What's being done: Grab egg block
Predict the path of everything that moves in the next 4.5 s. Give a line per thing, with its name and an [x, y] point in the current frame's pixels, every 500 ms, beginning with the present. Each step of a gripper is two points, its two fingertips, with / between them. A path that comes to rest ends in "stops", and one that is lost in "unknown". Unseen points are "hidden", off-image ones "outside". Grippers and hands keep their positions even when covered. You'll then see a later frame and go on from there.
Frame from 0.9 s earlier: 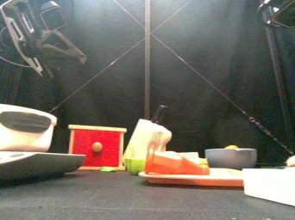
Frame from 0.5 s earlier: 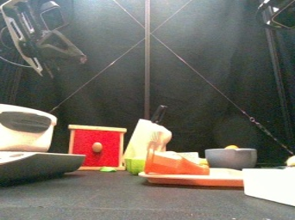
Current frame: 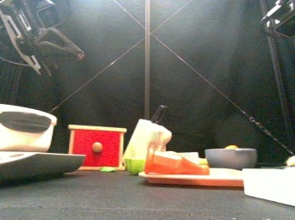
left gripper: [82, 57]/[50, 76] [79, 55]/[48, 75] [78, 56]/[48, 76] [78, 58]/[47, 77] [77, 59]/[46, 78] [77, 60]/[46, 79] stops

